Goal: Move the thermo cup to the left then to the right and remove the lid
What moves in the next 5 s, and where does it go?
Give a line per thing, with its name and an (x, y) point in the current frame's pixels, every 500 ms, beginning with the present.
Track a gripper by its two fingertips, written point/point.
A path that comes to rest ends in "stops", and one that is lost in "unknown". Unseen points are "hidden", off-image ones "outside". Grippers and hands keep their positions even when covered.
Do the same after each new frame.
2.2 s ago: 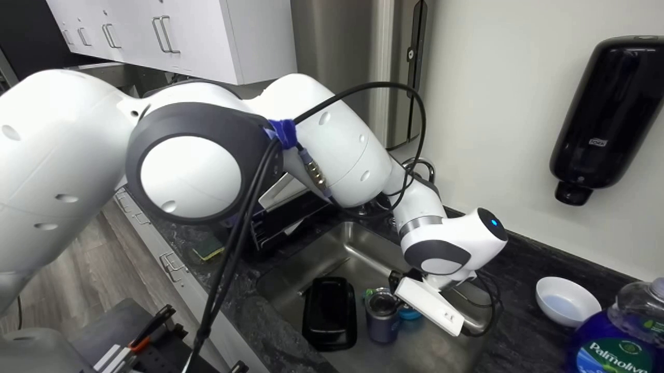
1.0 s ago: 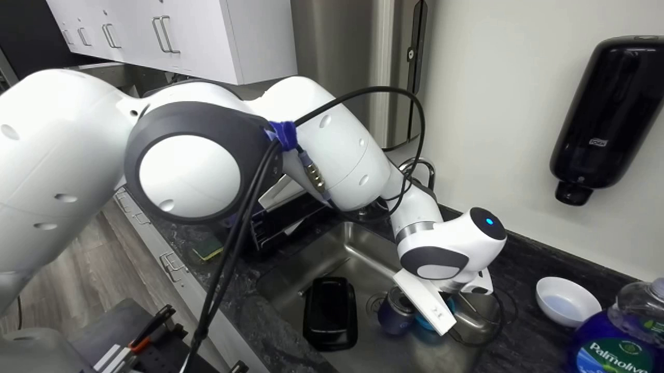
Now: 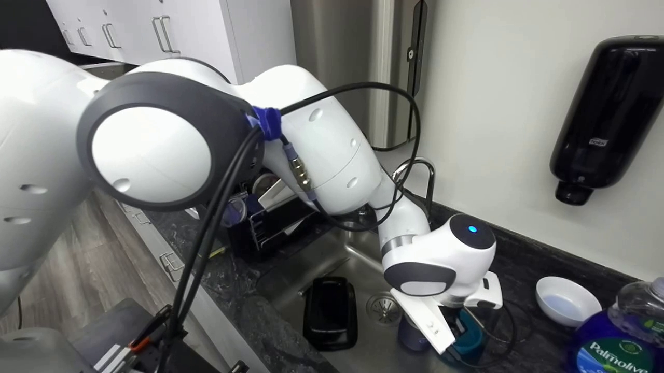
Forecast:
dark blue thermo cup: (415, 331) (416, 340) (418, 350) (423, 358) (429, 363) (435, 365) (440, 367) stops
clear thermo cup lid: (419, 317) (418, 326) (420, 335) (426, 345) (433, 351) (439, 354) (444, 356) stops
gripper: (436, 326)/(434, 323) (434, 332)/(431, 329) (438, 343)/(435, 341) (443, 351)/(440, 349) (452, 362)/(449, 359) (462, 363)/(459, 360) (469, 370)/(465, 367) stops

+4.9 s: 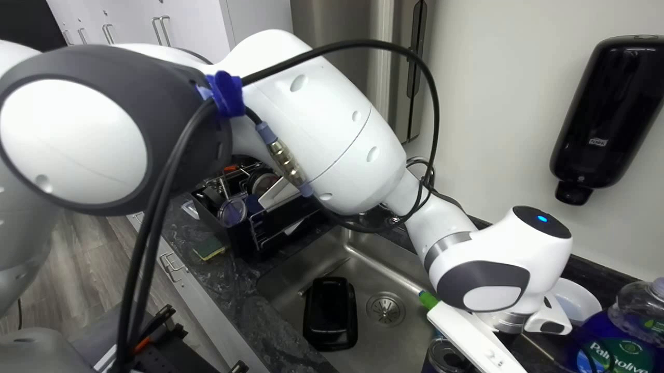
dark blue thermo cup: (444, 367) (444, 366) (444, 366) (442, 367) (439, 369) (432, 370) (405, 367) stops
gripper: (473, 372)/(469, 369) (473, 371)/(469, 368) (473, 372)/(469, 368) outside outside outside outside (494, 348)/(491, 345) (478, 325)/(475, 322) (455, 322)/(452, 320) (434, 305)/(431, 304)

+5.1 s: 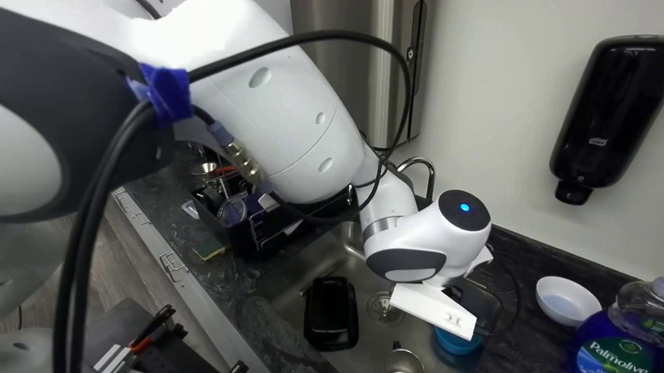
clear thermo cup lid: hidden (382, 283) (367, 279) (352, 290) (344, 296) (341, 298) (332, 306) (321, 306) hidden hidden hidden
gripper: (427, 299)/(424, 298) (404, 287)/(401, 286) (389, 280)/(386, 279) (373, 292)/(370, 292) (362, 304)/(359, 303) (362, 304)/(359, 303) (355, 309)/(352, 308) (338, 318)/(335, 317) (338, 294)/(335, 293) stops

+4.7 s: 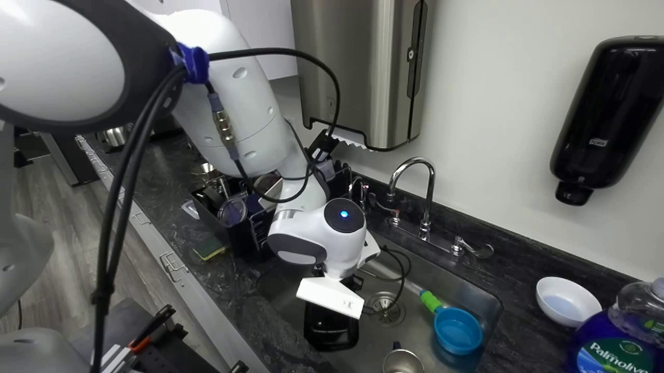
gripper: (338, 289)/(336, 288) (338, 290)/(336, 290) (339, 296)/(336, 295) (344, 303)/(340, 302) (356, 308)/(336, 302) (358, 308)/(327, 298) (354, 304)/(322, 291) (347, 297)/(316, 278) (349, 289)/(323, 265) (352, 292)/(331, 263) (360, 304)/(342, 274)

